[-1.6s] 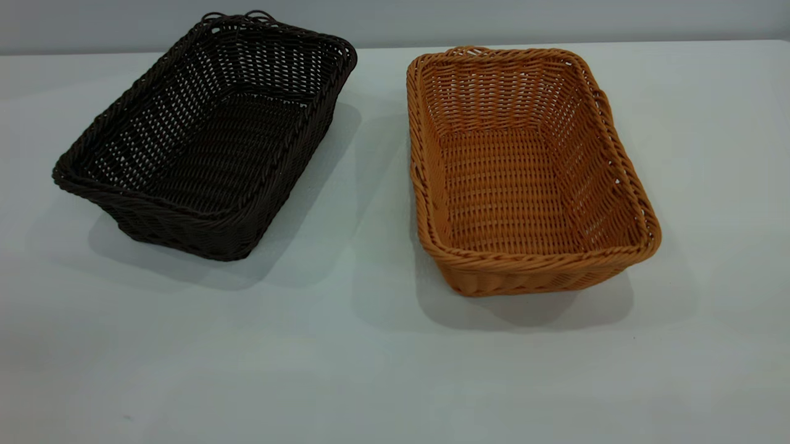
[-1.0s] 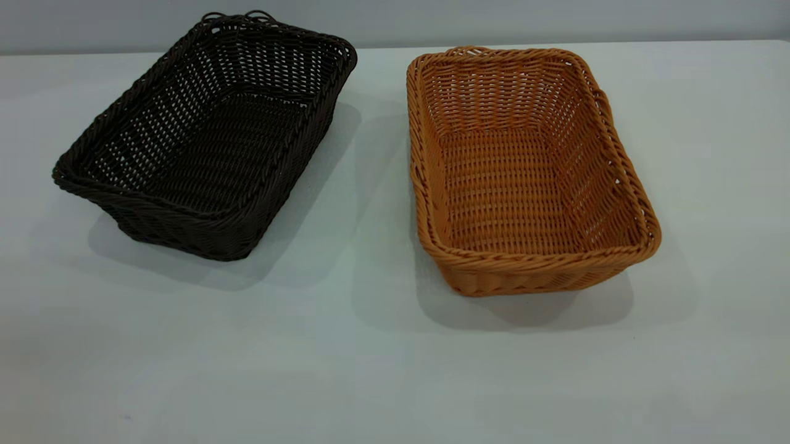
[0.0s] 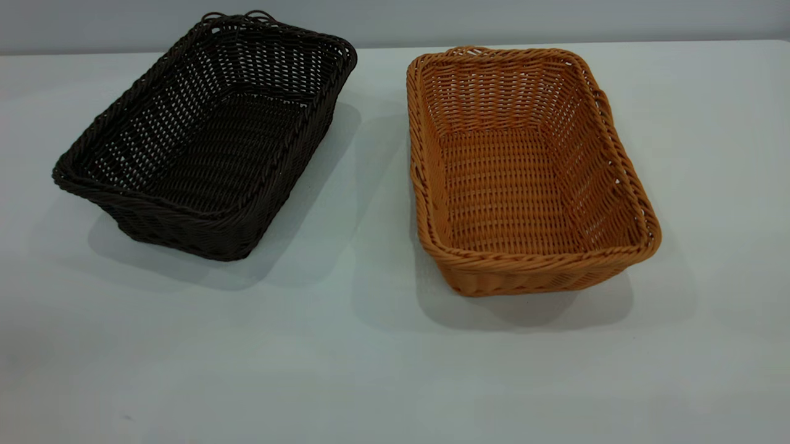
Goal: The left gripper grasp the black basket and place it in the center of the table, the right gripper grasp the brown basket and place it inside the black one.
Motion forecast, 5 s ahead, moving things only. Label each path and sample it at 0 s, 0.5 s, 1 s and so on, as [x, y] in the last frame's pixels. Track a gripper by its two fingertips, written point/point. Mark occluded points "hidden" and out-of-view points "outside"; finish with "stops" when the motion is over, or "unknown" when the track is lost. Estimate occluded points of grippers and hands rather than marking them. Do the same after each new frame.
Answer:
brown wicker basket: [525, 171] [525, 171] [525, 171] [525, 171] [525, 171] [524, 171] [523, 170] [523, 170] [523, 170] [523, 170] [507, 162]
robot's left gripper: outside outside outside outside outside outside outside [49, 43]/[96, 47] [119, 99]/[159, 104] [147, 149]/[171, 153] [161, 145]/[178, 149]
robot's right gripper: outside outside outside [688, 84]/[748, 100] [498, 226]/[540, 289] [501, 245]/[529, 303] [496, 236]/[520, 288] [501, 237]/[525, 288] [513, 239]/[538, 289] [524, 279]/[542, 313] [531, 260]/[539, 272]

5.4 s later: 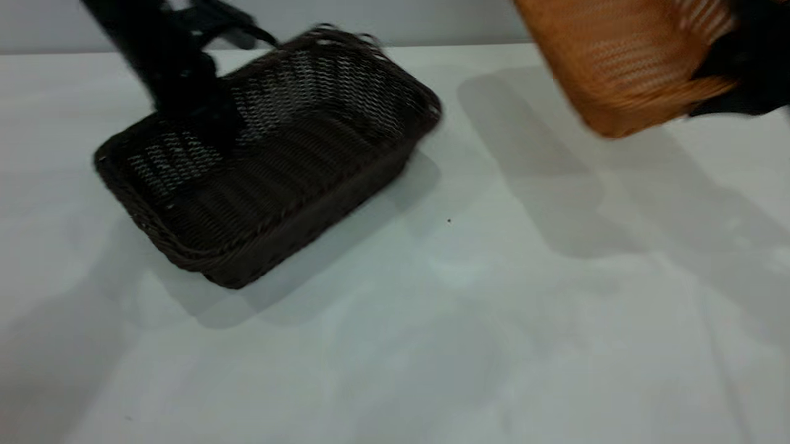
black wicker basket: [268, 157] [382, 183] [393, 202] [395, 204] [396, 205] [394, 205] [395, 205] [418, 207] [432, 210] stops
brown wicker basket: [623, 27] [659, 31] [663, 19] [667, 10] [551, 51] [423, 121] [387, 167] [415, 169] [439, 171] stops
robot's left gripper: [217, 141]/[230, 150] [356, 147]/[360, 160] [391, 156]/[391, 171] [378, 66]/[385, 99] outside outside outside outside outside outside outside
robot's right gripper: [682, 100]/[687, 110] [726, 97]/[731, 106] [719, 71]/[723, 80] [729, 23]/[734, 31] [667, 47]/[673, 54] [542, 158]/[550, 160] [528, 184]/[537, 186] [506, 169]/[565, 183] [604, 82]/[668, 81] outside outside

